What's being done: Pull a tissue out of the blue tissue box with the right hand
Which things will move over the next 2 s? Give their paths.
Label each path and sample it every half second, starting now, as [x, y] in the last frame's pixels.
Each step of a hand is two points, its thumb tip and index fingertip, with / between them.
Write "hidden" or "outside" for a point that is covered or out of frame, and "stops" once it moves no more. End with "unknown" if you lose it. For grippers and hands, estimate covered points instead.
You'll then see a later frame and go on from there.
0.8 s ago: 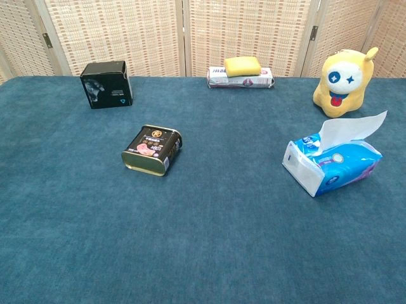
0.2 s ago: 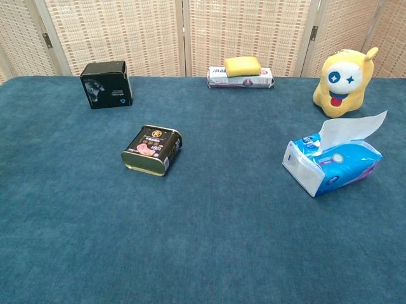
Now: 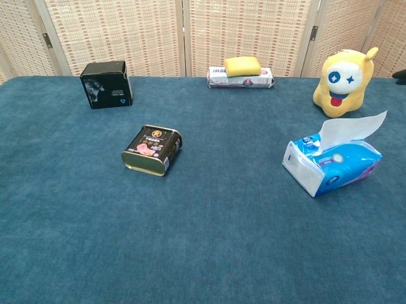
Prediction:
white tissue sheet: [346, 132] [346, 132] [343, 135] [362, 114] [377, 191]
right robot hand: [405, 127]/[393, 76] [350, 146]/[334, 111] [352, 130]/[361, 122] outside outside

